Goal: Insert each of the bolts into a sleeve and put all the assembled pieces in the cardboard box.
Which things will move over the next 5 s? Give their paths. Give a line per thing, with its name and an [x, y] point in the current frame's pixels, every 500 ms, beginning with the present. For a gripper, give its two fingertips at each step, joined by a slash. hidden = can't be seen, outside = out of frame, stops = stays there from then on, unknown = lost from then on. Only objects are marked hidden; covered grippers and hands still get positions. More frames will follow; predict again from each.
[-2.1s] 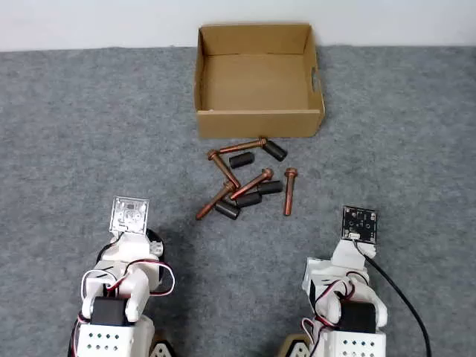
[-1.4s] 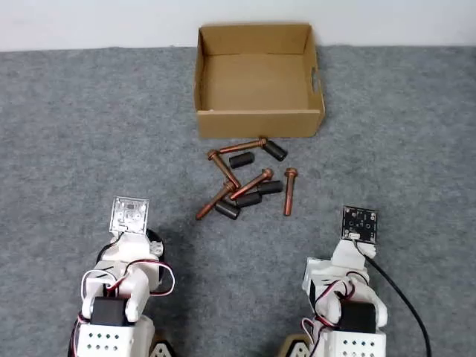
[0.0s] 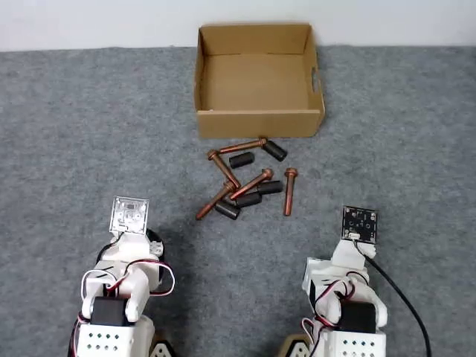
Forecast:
right gripper: [329, 262]/[335, 263] [329, 262]/[335, 263] [329, 262]/[335, 263] [329, 262]/[335, 263] [329, 262]/[335, 263] [329, 262]/[335, 263] [326, 244]/[332, 244] [306, 213]/[312, 212] [270, 209]/[277, 205] [243, 213]/[252, 201] [232, 213]/[246, 196]

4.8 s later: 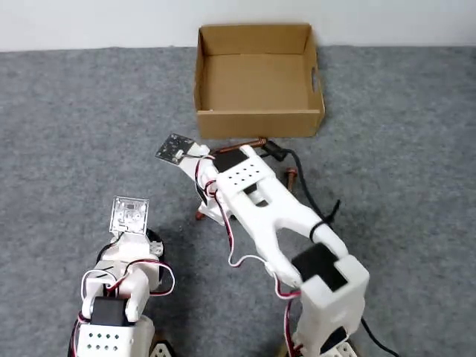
black sleeve: [227, 210] [227, 210] [227, 210] hidden [225, 212] [225, 211] hidden hidden hidden hidden [379, 251]
black sleeve: [248, 199] [248, 199] hidden [264, 219] stops
left gripper: [144, 231]/[150, 231] [144, 231]/[150, 231] [144, 231]/[150, 231] [144, 231]/[150, 231] [144, 231]/[150, 231] [144, 231]/[150, 231] [144, 231]/[150, 231] [145, 231]/[150, 231] [149, 228]/[154, 229] [158, 222]/[163, 224] [167, 216]/[172, 219]
right gripper: [233, 213]/[246, 196] [233, 213]/[247, 195] [234, 218]/[249, 200] [227, 227]/[242, 208] [224, 220]/[235, 205] [231, 213]/[241, 202] [272, 188]/[286, 182] [320, 196]/[337, 196] [358, 234]/[377, 239] [362, 239]/[381, 246] [365, 244]/[386, 253]

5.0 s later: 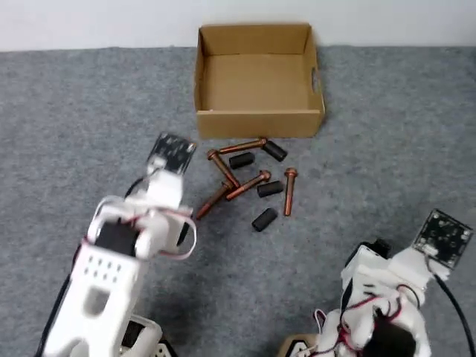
black sleeve: [379, 251] [381, 249] [381, 249] [381, 249] [380, 249] [379, 248] [379, 248] [378, 247] [356, 240] [279, 225] [235, 236]
copper bolt: [214, 200] [214, 200] [214, 200] [214, 200] [214, 199] [214, 197] [214, 190] [201, 173] [160, 190] [135, 190] [165, 192]
left gripper: [167, 216]/[172, 219] [175, 203]/[186, 213] [188, 194]/[201, 207] [195, 190]/[208, 203] [204, 188]/[215, 202] [210, 188]/[219, 198] [212, 182]/[221, 191] [199, 166]/[209, 174] [154, 178]/[167, 182] [119, 175]/[136, 175] [146, 182]/[166, 180]
right gripper: [365, 244]/[386, 253] [368, 243]/[388, 252] [368, 242]/[388, 253] [367, 242]/[388, 253] [366, 242]/[387, 252] [366, 242]/[387, 252] [366, 242]/[387, 252] [364, 242]/[385, 251] [343, 236]/[364, 242] [268, 225]/[288, 221] [224, 237]/[243, 228]

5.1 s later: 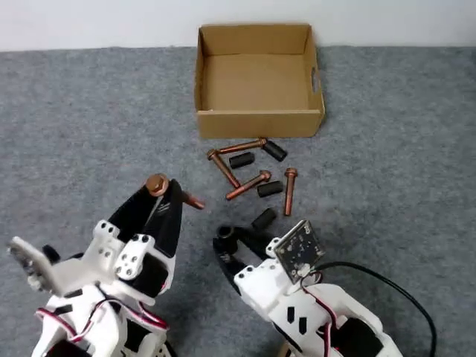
black sleeve: [228, 239] [223, 242] [221, 239] [221, 240] [230, 232] [270, 171] [281, 93] [269, 76] hidden hidden hidden
copper bolt: [174, 192] [196, 207] [202, 221] [221, 242] [232, 230] [270, 172] [280, 95] [269, 77] hidden hidden hidden
left gripper: [155, 184]/[175, 181] [180, 195]/[197, 195] [187, 207]/[202, 209] [202, 225]/[221, 235] [172, 214]/[206, 229] [140, 217]/[152, 219] [136, 223]/[143, 222] [133, 224]/[140, 224] stops
right gripper: [216, 241]/[236, 231] [212, 245]/[229, 232] [210, 243]/[226, 228] [211, 244]/[227, 229] [220, 235]/[236, 221] [258, 169]/[279, 168] [267, 91]/[290, 95] [259, 76]/[278, 76] [266, 87]/[287, 85] [278, 100]/[301, 96] [277, 125]/[300, 118]

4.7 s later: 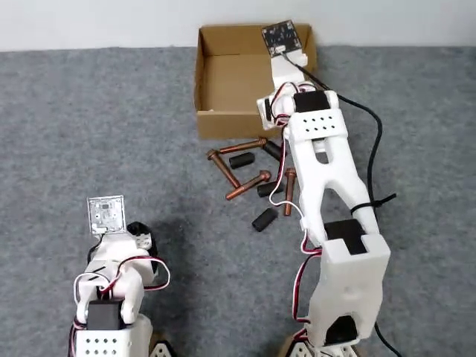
black sleeve: [274, 150] hidden hidden [275, 149] [276, 147] hidden hidden hidden [347, 238] stops
left gripper: [132, 224]/[139, 224] [129, 224]/[136, 224] [127, 225]/[134, 224] [127, 225]/[134, 224] [127, 225]/[134, 224] [127, 225]/[134, 224] [127, 225]/[134, 224] [134, 213]/[141, 213] [146, 195]/[152, 195] [187, 175]/[195, 178] [226, 169]/[237, 179]
right gripper: [283, 106]/[306, 100] [274, 138]/[296, 129] [269, 156]/[289, 146] [269, 151]/[285, 145] [278, 158]/[294, 155] [303, 183]/[320, 183] [328, 209]/[346, 210] [337, 224]/[356, 228] [335, 232]/[356, 239] stops

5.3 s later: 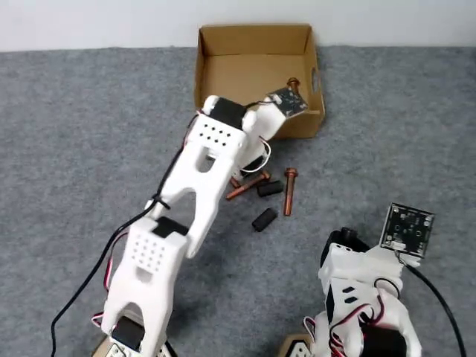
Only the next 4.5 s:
black sleeve: [347, 239] [347, 239] [347, 239] [347, 239] [345, 240] [329, 241] [296, 244] [272, 242] [250, 238] [228, 234]
copper bolt: [249, 185] [249, 185] [254, 184] hidden hidden [240, 193] [218, 201] [209, 201] [202, 198] [196, 196]
left gripper: [239, 164]/[252, 177] [245, 173]/[257, 186] [251, 178]/[260, 190] [255, 179]/[263, 190] [259, 167]/[268, 177] [239, 181]/[250, 189] [215, 193]/[228, 198] [202, 192]/[217, 195] [193, 189]/[209, 190] [184, 185]/[201, 184]
right gripper: [335, 233]/[356, 240] [335, 234]/[356, 241] [335, 234]/[356, 241] [335, 234]/[356, 241] [333, 234]/[354, 241] [317, 236]/[338, 241] [285, 241]/[305, 240] [260, 241]/[280, 235] [238, 239]/[257, 229] [216, 237]/[234, 222]

